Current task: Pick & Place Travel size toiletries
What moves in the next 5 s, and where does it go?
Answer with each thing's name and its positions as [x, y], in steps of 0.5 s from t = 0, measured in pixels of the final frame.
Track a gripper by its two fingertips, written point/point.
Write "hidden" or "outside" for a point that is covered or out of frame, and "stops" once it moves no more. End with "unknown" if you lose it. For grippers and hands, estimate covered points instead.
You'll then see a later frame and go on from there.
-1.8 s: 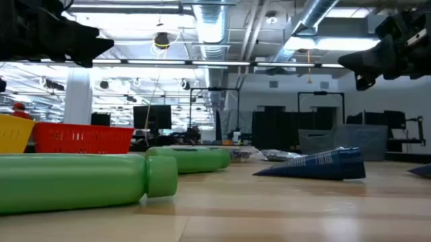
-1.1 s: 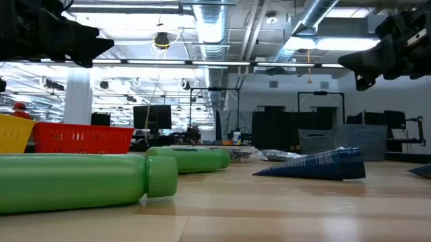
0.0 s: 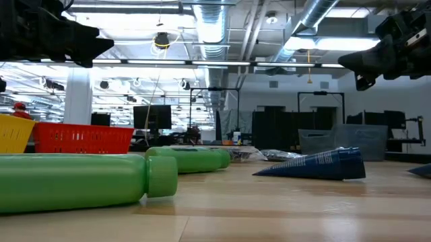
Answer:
dark blue tube: [334, 159] [334, 159] [334, 159] [334, 159] [334, 159] [336, 159] [339, 159] [327, 139] [311, 114] [312, 99] [321, 117]
robot's left gripper: [113, 43]/[99, 33] [113, 42]/[99, 29] [113, 40]/[99, 28] [113, 39]/[98, 26] [113, 37]/[98, 24] stops
robot's right gripper: [340, 62]/[340, 62] [340, 62]/[340, 62] [340, 51]/[340, 51] [333, 21]/[332, 24] [320, 70]/[306, 73] [354, 124]/[323, 123] [369, 164]/[333, 161] [361, 172]/[343, 170] [334, 138]/[324, 138] [306, 94]/[309, 96] [324, 122]/[331, 123]

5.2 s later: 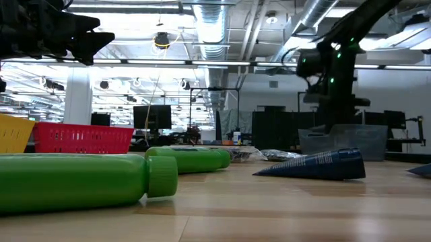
dark blue tube: [429, 171] [429, 171] [429, 171] [429, 171] [429, 171] [429, 171] [429, 171] [417, 169] [382, 152] [335, 126] [299, 89]
robot's right gripper: [328, 136]/[336, 135] [333, 155]/[342, 153] [308, 104]/[319, 107] [362, 92]/[384, 98] [410, 111]/outside [419, 168]/outside [425, 192]/outside [404, 187]/outside [386, 179]/[406, 180] [320, 132]/[332, 136] [288, 91]/[295, 95]

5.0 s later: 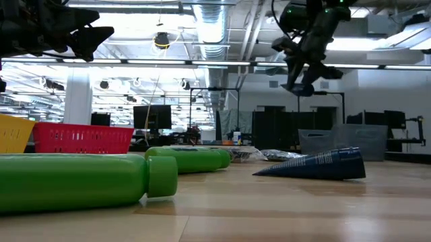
dark blue tube: [299, 89] [327, 108] [330, 117] [332, 125] [335, 133] hidden hidden hidden hidden hidden hidden
robot's left gripper: [113, 29]/[99, 15] [113, 29]/[99, 15] [113, 29]/[99, 15] [113, 29]/[99, 15] [113, 29]/[99, 15] [113, 29]/[99, 15] [114, 30]/[99, 16] [115, 31]/[100, 18] [116, 35]/[102, 22] [119, 40]/[105, 28] [118, 39]/[105, 26]
robot's right gripper: [288, 91]/[295, 95] [317, 112]/[325, 111] [334, 131]/[341, 127] [336, 137]/[345, 131] [331, 134]/[345, 126] [313, 94]/[331, 95] [377, 62]/[407, 72] outside outside outside [401, 116]/[412, 122]

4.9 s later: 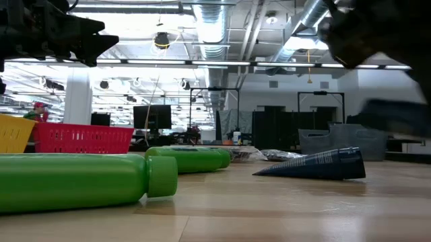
dark blue tube: [406, 120] [335, 94] [315, 93] [326, 112] [328, 127] [324, 135] hidden hidden hidden hidden hidden
robot's right gripper: outside [317, 88]/[326, 90] [306, 100]/[315, 100] [321, 117]/[330, 114] [327, 135]/[334, 131] [318, 141]/[326, 137] [318, 142]/[327, 138] [320, 140]/[333, 135] [289, 81]/[300, 84] [312, 69]/[314, 85] [326, 138]/[313, 148]

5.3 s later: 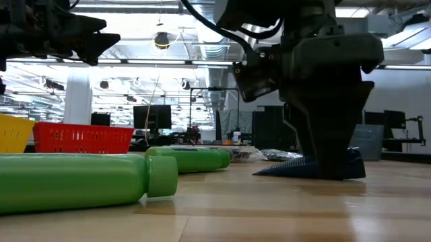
dark blue tube: [317, 165] [317, 165] [315, 164] [300, 106] [303, 80] [328, 97] [344, 121] [345, 130] [346, 138] [347, 141] hidden
robot's right gripper: [336, 183]/[322, 180] [333, 180]/[324, 178] [330, 176]/[325, 176] [298, 100]/[297, 107] [300, 84]/[304, 86] [326, 103]/[333, 101] [338, 124]/[346, 121] [337, 131]/[346, 128] [343, 145]/[352, 139] [335, 134]/[349, 127] [313, 76]/[323, 79]

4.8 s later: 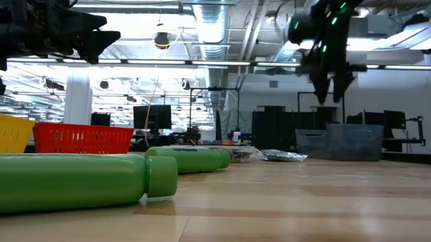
robot's left gripper: [120, 34]/[107, 21] [120, 33]/[107, 19] [120, 27]/[106, 13] [119, 26]/[106, 11] [119, 28]/[105, 1] [119, 24]/outside [118, 20]/outside [117, 3]/outside [184, 12]/outside [223, 77]/[229, 52] [217, 140]/[224, 134]
robot's right gripper: [320, 106]/[333, 105] [306, 14]/[309, 22] outside outside [352, 19]/[352, 19] [344, 45]/[344, 45] [343, 56]/[343, 56] stops

